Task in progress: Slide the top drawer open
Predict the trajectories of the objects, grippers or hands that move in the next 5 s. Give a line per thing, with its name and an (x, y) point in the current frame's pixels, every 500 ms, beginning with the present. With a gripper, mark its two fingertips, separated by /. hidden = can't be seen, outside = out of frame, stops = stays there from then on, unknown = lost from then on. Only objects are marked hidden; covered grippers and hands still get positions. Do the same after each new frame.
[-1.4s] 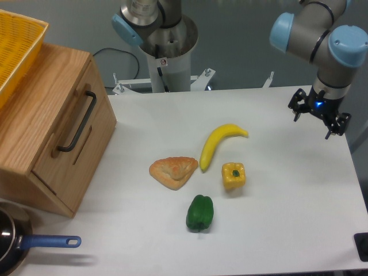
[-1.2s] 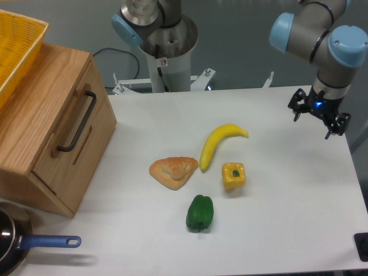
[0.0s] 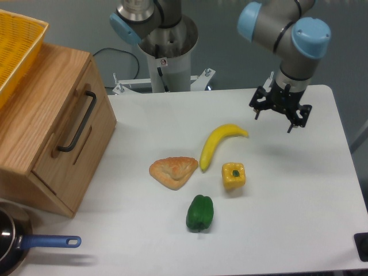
gripper: (288, 131)/(258, 118) (254, 122)/(224, 113) (216, 129)/(185, 120) (181, 126)/(149, 115) (159, 125)/(125, 114) (137, 126)/(103, 114) (124, 126)/(89, 113) (116, 129)/(82, 116) (114, 131)/(80, 118) (113, 132)/(79, 120) (115, 134)/(82, 122)

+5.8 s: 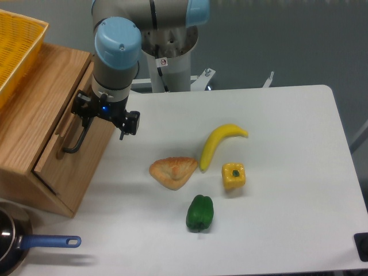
wooden drawer with black handle: (30, 120) (38, 122) (46, 125) (53, 126) (63, 129) (74, 132) (84, 135) (93, 137) (99, 139) (104, 140) (108, 141)
gripper: (120, 136)/(86, 124) (129, 140)/(95, 129) (138, 140)/(105, 129) (146, 140)/(113, 130) (156, 142)/(123, 133) (170, 142)/(136, 134) (180, 142)/(146, 134) (192, 141)/(157, 133) (199, 140)/(165, 132) (205, 139)/(171, 131) (211, 138)/(176, 130)

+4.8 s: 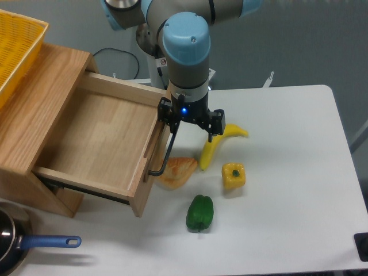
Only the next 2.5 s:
gripper: (209, 139)/(175, 131) (210, 136)/(176, 128) (213, 129)/(177, 122) (235, 123)/(200, 114) (274, 122)/(241, 110) (296, 127)/(269, 108)

